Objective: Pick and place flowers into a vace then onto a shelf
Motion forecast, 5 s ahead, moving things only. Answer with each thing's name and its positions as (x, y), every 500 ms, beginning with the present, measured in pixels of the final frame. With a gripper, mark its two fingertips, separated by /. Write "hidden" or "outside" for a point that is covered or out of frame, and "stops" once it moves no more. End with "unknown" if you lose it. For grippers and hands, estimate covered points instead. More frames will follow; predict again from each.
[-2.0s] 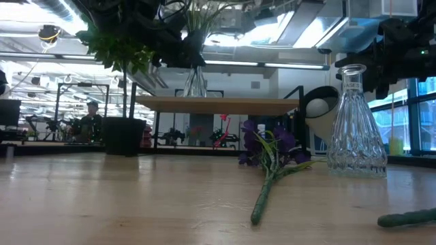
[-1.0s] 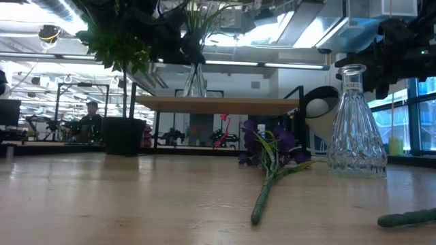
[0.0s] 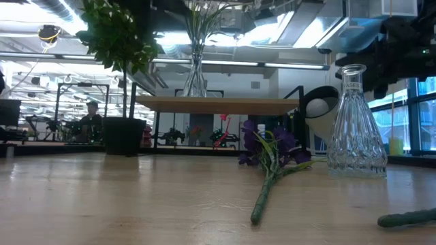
robot's left gripper: (187, 29)/(192, 17) (200, 15)/(201, 5) (235, 52)/(238, 43) (239, 59)/(239, 59) (196, 113)/(195, 113) (161, 148)/(160, 148) (168, 147)/(167, 147) stops
robot's right gripper: (334, 64)/(334, 74) (335, 61)/(334, 72) (338, 55)/(334, 66) (338, 7)/(333, 16) outside outside outside outside outside outside outside

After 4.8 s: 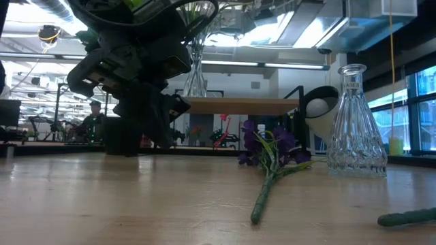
magenta flower bunch: (410, 218) (410, 218) (407, 216) (415, 197) (429, 169) (417, 158) (414, 154) (399, 82) hidden hidden hidden

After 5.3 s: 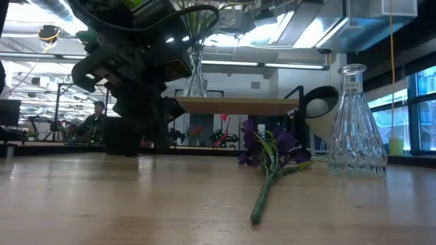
magenta flower bunch: hidden hidden hidden (352, 24) (350, 29) (341, 35) (335, 37) (330, 40) (330, 42) stops
robot's left gripper: (166, 148)/(165, 148) (181, 140)/(180, 140) (186, 141)/(185, 141) (193, 135)/(193, 135) stops
robot's right gripper: outside outside outside outside outside (331, 9)/(331, 10) (331, 31)/(331, 31) (333, 53)/(333, 53) (334, 56)/(335, 57) (337, 60)/(338, 62) (337, 59)/(339, 63)

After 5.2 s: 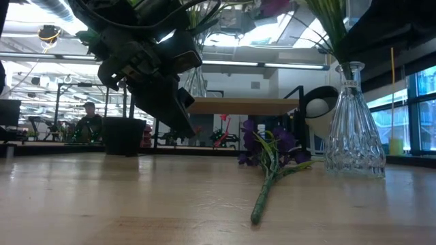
dark purple flower bunch: (274, 161) (274, 161) (274, 161) (274, 161) (274, 161) (274, 161) (274, 161) (275, 161) (279, 163) (269, 161) (255, 73)
magenta flower bunch: (334, 42) (349, 53) (349, 63) (349, 63) (349, 63) (349, 63) (349, 63) (349, 63) (349, 63) (355, 62) (356, 62)
robot's left gripper: (192, 136)/(192, 136) (192, 136)/(192, 136) (192, 135)/(192, 134) (188, 108)/(182, 98) (233, 63)/(229, 48) (290, 48)/(303, 31) (279, 113)/(302, 104) (256, 178)/(279, 176) (239, 198)/(252, 199) (226, 185)/(227, 185) (191, 71)/(191, 71)
robot's right gripper: (337, 54)/(339, 57) (355, 55)/(357, 58) (384, 34)/(384, 39) outside outside outside outside outside stops

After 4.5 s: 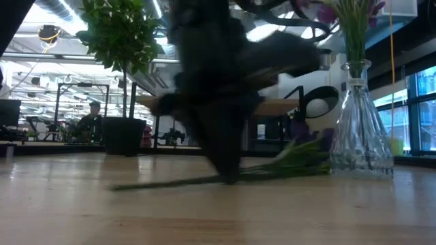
dark purple flower bunch: (269, 161) (255, 73) hidden hidden hidden hidden hidden hidden hidden hidden (351, 27)
robot's left gripper: (226, 185)/(227, 185) (191, 71)/(191, 71) outside outside outside outside outside outside outside outside outside

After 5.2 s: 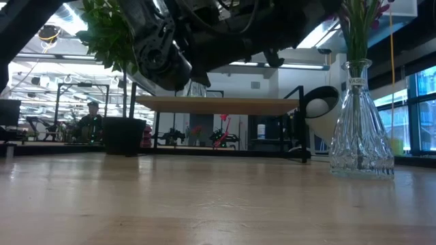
clear ribbed glass vase: (361, 124) (360, 123) (360, 123) (357, 124) (355, 124) (351, 125) (348, 125) (346, 126) stops
dark purple flower bunch: (353, 31) (354, 41) (355, 48) (353, 51) (349, 50) (345, 51) (342, 53) (338, 54) stops
magenta flower bunch: (357, 62) (355, 62) (356, 62) (353, 62) (350, 62) (347, 63) (345, 64) (342, 65) stops
robot's left gripper: outside (353, 31)/(353, 31) (358, 50)/(358, 49) (352, 54)/(359, 48) (349, 45)/(359, 35) (345, 51)/(360, 37) (336, 50)/(353, 41) (297, 82)/(308, 78) (213, 53)/(217, 46) (144, 1)/outside outside
robot's right gripper: outside outside outside outside outside outside outside outside outside (411, 19)/(411, 49) (363, 72)/(366, 87)

